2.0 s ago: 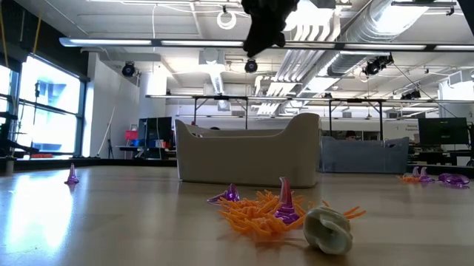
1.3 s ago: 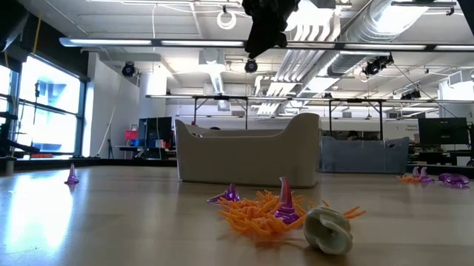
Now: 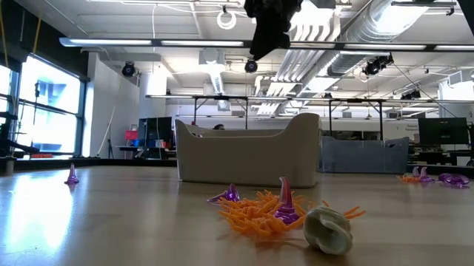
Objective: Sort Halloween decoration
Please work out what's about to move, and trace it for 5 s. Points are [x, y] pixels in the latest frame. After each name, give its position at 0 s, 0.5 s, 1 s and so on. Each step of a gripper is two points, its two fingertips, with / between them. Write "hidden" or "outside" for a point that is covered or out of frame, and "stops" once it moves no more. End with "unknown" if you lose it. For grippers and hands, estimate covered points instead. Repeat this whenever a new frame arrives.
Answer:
robot's left gripper: outside outside outside outside [143, 7]/[145, 7] [145, 10]/[147, 10] [137, 13]/[139, 13] [162, 22]/[163, 20] [197, 3]/[198, 0] outside [218, 5]/[220, 1]
robot's right gripper: [252, 53]/[255, 59] [247, 95]/[251, 99] [258, 137]/[258, 135] [256, 157]/[257, 156] [256, 169]/[257, 169] [258, 172]/[258, 172] [262, 156]/[263, 156] [243, 82]/[243, 82] [219, 18]/[219, 18] [219, 13]/[219, 13] [215, 6]/[215, 6]

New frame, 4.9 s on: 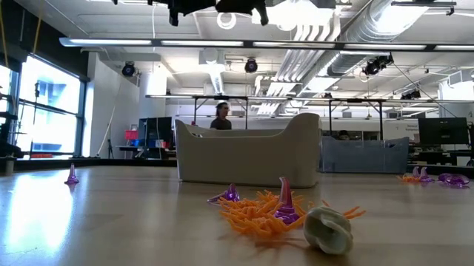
translucent grey plastic bin: [363, 155] [363, 155] [363, 155] [363, 155] [363, 155] [363, 155] [363, 155] [363, 155] [363, 155] [364, 155] [377, 153]
small pinkish-red decoration: hidden hidden hidden hidden [217, 9] [205, 9] hidden hidden hidden hidden hidden
robot's left gripper: [217, 3]/outside [218, 4]/[220, 0] [220, 2]/[220, 2] [220, 3]/[220, 3] [220, 3]/[220, 3] [207, 5]/[207, 5] outside outside outside outside outside
robot's right gripper: [216, 7]/[216, 7] [213, 2]/[213, 2] [213, 3]/[213, 3] [214, 5]/[214, 6] [212, 3]/[218, 11] [223, 25]/[229, 33] [239, 50]/[246, 55] [267, 82]/[273, 85] [289, 128]/[294, 130] [316, 166]/[322, 167] [310, 165]/[317, 167]

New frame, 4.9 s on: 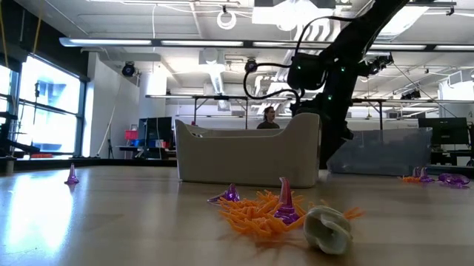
robot's left gripper: outside outside outside outside/[3, 22] outside outside outside outside outside outside outside
robot's right gripper: [311, 166]/[318, 167] [305, 156]/[312, 159] [314, 105]/[319, 110] [354, 118]/[362, 119] [379, 127]/[384, 126] [403, 126]/[403, 126] [411, 135]/[411, 135] [417, 151]/[417, 151] [392, 154]/[392, 154] [378, 154]/[378, 154] [359, 126]/[359, 126]

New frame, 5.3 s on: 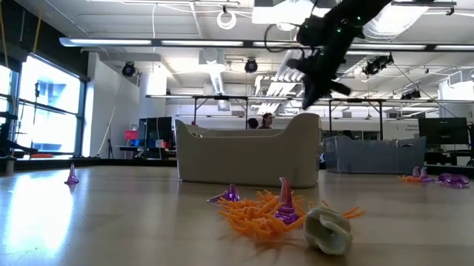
robot's right gripper: [301, 108]/[301, 108] [249, 121]/[250, 122] [232, 129]/[240, 135] [237, 153]/[246, 157] [239, 164]/[248, 166] [249, 165]/[250, 165] [247, 166]/[241, 164] [241, 165]/[236, 162] [236, 166]/[240, 166] [239, 171]/[244, 172] [244, 173]/[248, 173]

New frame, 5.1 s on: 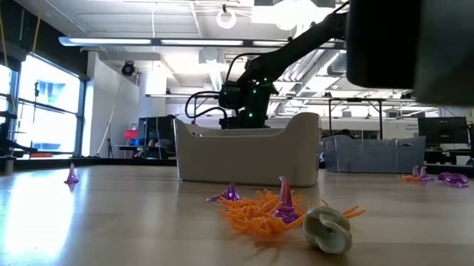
robot's right gripper: [244, 172]/[248, 172] [237, 160]/[238, 161] [245, 162]/[247, 163] [257, 163]/[255, 163] [254, 161]/[250, 162] [252, 162]/[246, 163] [249, 164]/[244, 164] [248, 164]/[243, 164] [254, 165]/[249, 165] [256, 173]/[252, 173] [253, 174]/[253, 174]

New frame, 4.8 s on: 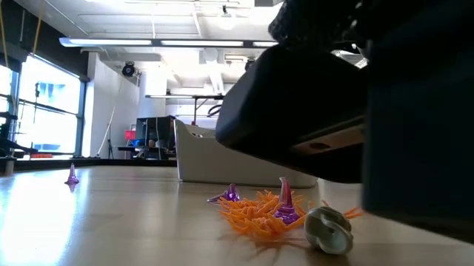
robot's right gripper: [254, 174]/[252, 174] [254, 174]/[254, 174] [255, 174]/[255, 174] [250, 167]/[250, 167] [249, 167]/[249, 167] [242, 165]/[242, 165] [239, 165]/[238, 165] [230, 152]/[230, 152] [231, 160]/[232, 160] [237, 159]/[237, 160] [237, 164]/[237, 165]

